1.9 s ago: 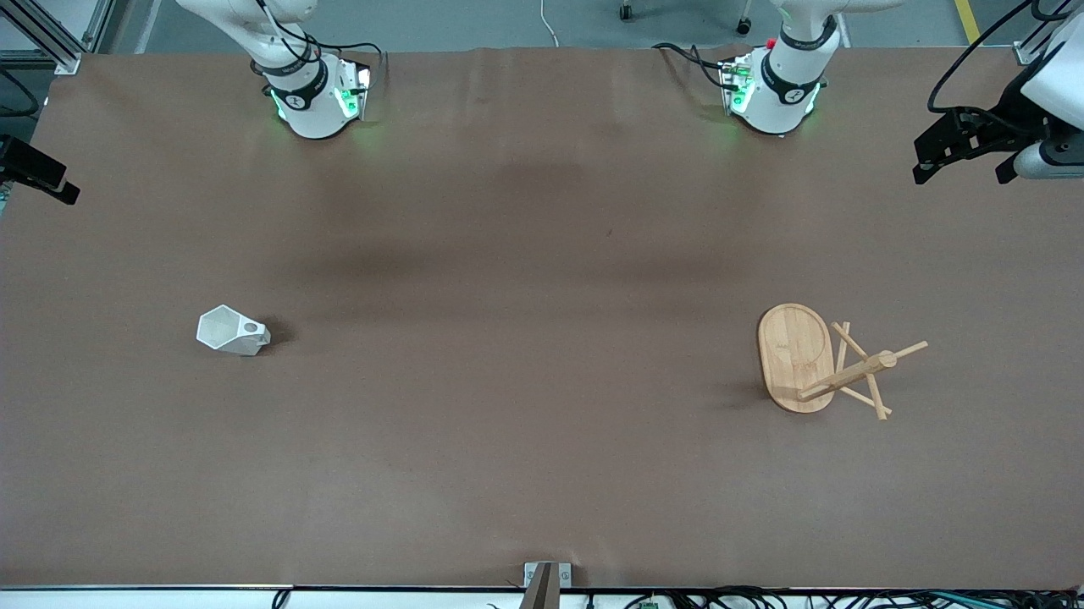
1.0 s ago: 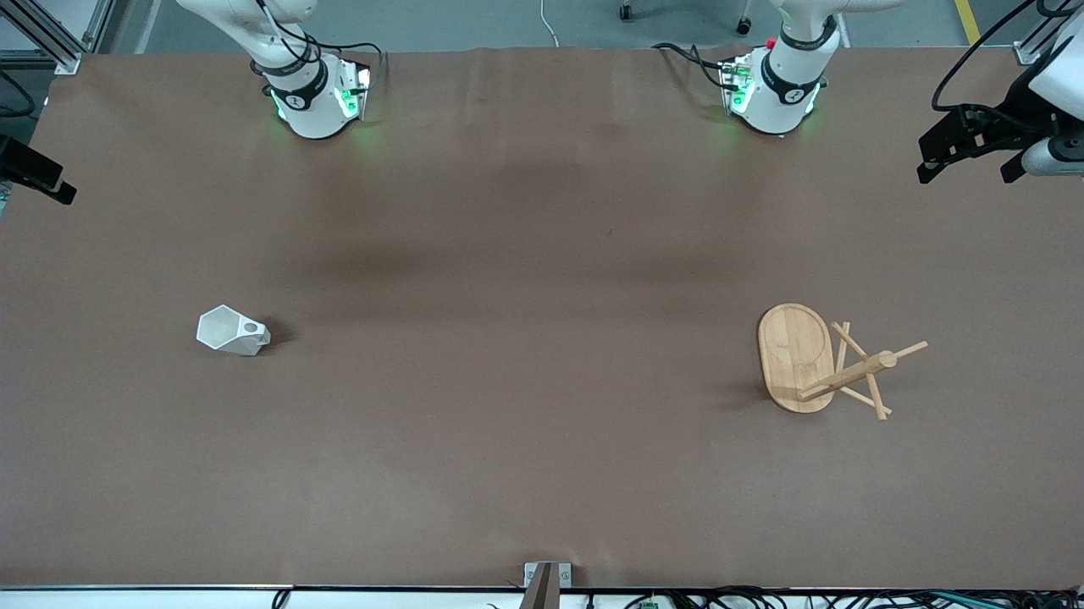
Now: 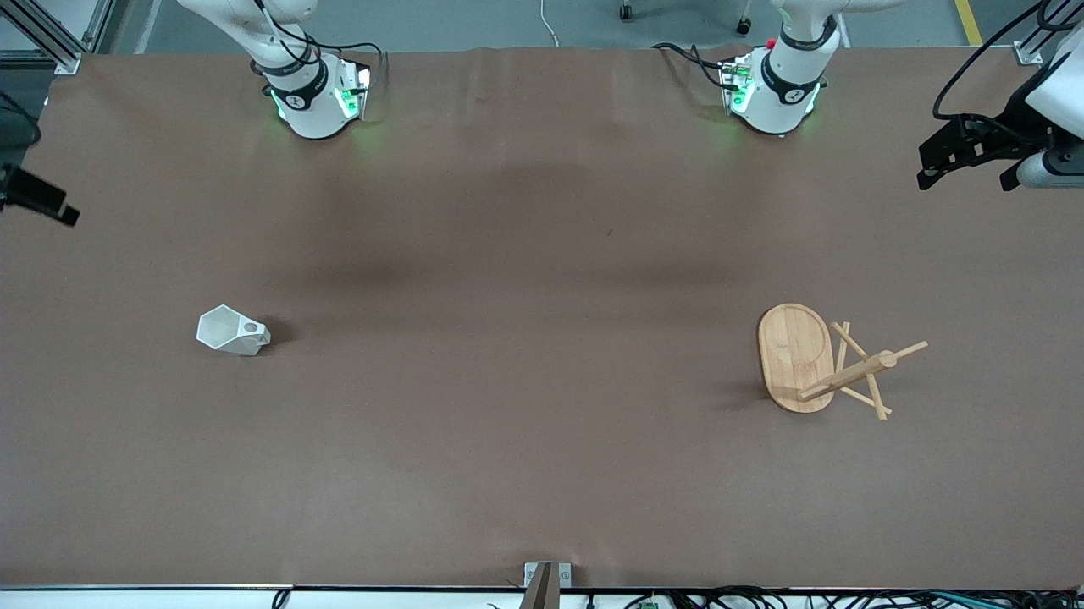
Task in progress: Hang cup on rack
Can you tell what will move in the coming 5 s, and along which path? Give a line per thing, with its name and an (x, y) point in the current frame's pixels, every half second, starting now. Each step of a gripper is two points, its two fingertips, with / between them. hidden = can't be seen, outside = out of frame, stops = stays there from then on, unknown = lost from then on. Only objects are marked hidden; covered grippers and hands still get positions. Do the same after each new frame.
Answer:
white faceted cup: (232, 332) (232, 332) (232, 332) (232, 332) (232, 332) (228, 333) (245, 324) (341, 299) (437, 274) (502, 252) (522, 237)
robot's left gripper: (923, 184)/(1001, 184) (919, 188)/(995, 189) (920, 188)/(996, 189) (920, 187)/(996, 187) (920, 186)/(996, 187) (920, 185)/(996, 186) (888, 179)/(959, 185) (802, 164)/(870, 181) (709, 133)/(772, 163) (613, 119)/(664, 161) (571, 128)/(611, 173)
robot's right gripper: (5, 206)/(73, 217) (105, 292)/(157, 302) (160, 314)/(204, 320) (185, 320)/(224, 325) (195, 327)/(219, 330) (206, 331)/(208, 331) (202, 328)/(205, 328) (327, 307)/(328, 306) (449, 274)/(449, 273) (503, 256)/(504, 255) (533, 233)/(533, 232)

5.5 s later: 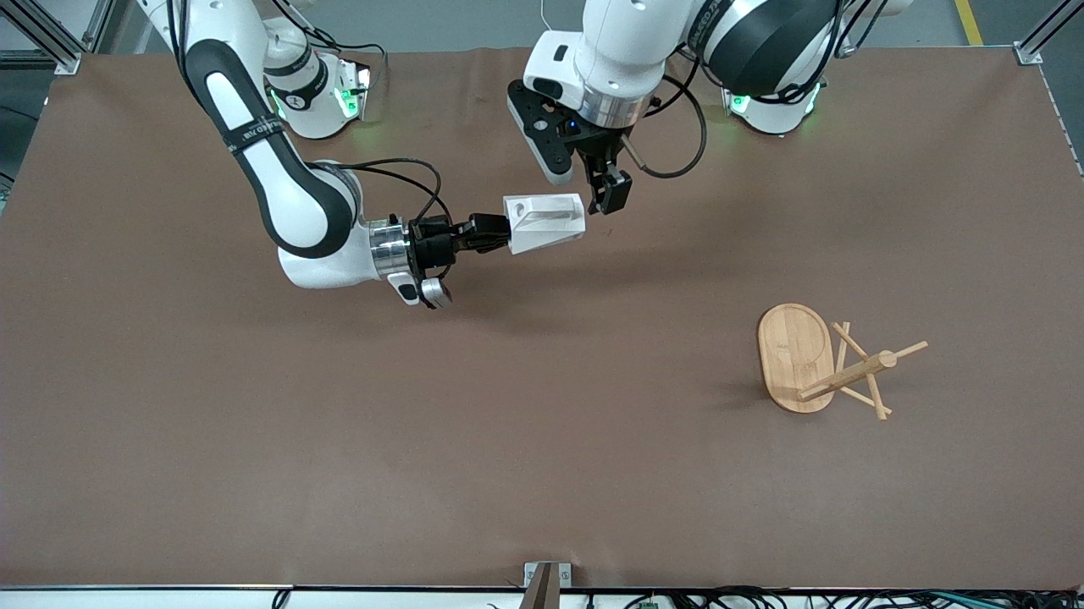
white faceted cup: (544, 222) (544, 222) (544, 222) (544, 221) (546, 220) (547, 219) (551, 224) (556, 233) (564, 243) (578, 263) (643, 297)
robot's left gripper: (564, 159)/(593, 210) (561, 175)/(582, 228) (560, 180)/(579, 233) (552, 186)/(568, 237) (553, 189)/(568, 237) (555, 194)/(568, 236) (559, 199)/(574, 242) (564, 205)/(579, 248) (577, 216)/(594, 259) (586, 230)/(618, 267) (634, 262)/(677, 290)
robot's right gripper: (537, 225)/(537, 224) (537, 224)/(537, 224) (538, 224)/(538, 223) (539, 222)/(539, 221) (543, 220)/(543, 219) (544, 219)/(544, 219) (545, 219)/(545, 213) (530, 232)/(527, 215) (424, 286)/(425, 270) (275, 322)/(308, 312) (126, 294)/(179, 295)

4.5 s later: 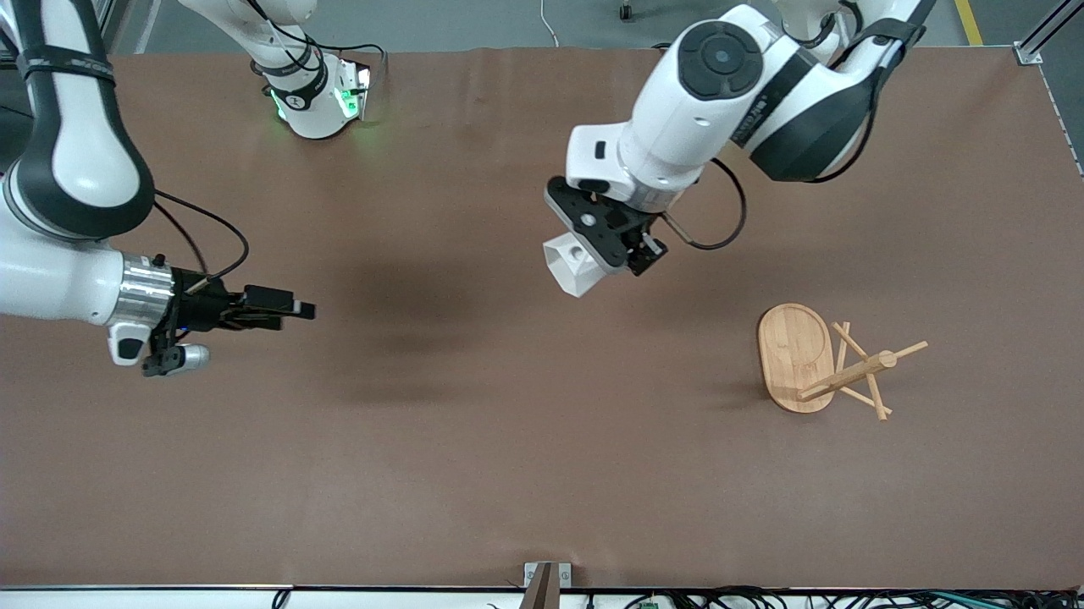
white faceted cup: (578, 262) (642, 297) (696, 308) (736, 310) (766, 304) (781, 312) (797, 325) (806, 333) (815, 337) (827, 339) (829, 341)
robot's left gripper: (585, 230)/(618, 267) (633, 262)/(677, 290) (686, 281)/(731, 303) (723, 270)/(767, 284) (759, 273)/(800, 288) (768, 286)/(807, 302) (783, 298)/(822, 317) (786, 306)/(824, 325) (803, 309)/(842, 330) (812, 311)/(850, 332) (815, 313)/(852, 333)
robot's right gripper: (277, 322)/(309, 312) (128, 295)/(181, 295) (40, 220)/(101, 228) (11, 206)/(77, 216) stops

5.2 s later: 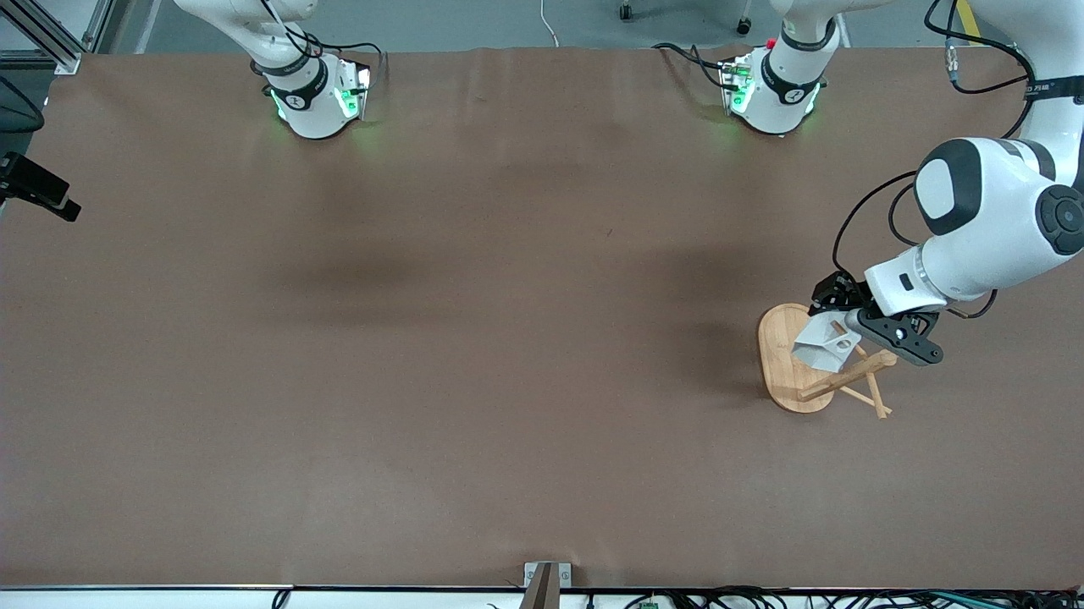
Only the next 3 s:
robot's left gripper: (815, 313)/(852, 333) (820, 310)/(867, 335) (832, 305)/(884, 325) (850, 244)/(913, 254) (929, 191)/(1010, 197) (923, 202)/(999, 203) (914, 193)/(991, 194)

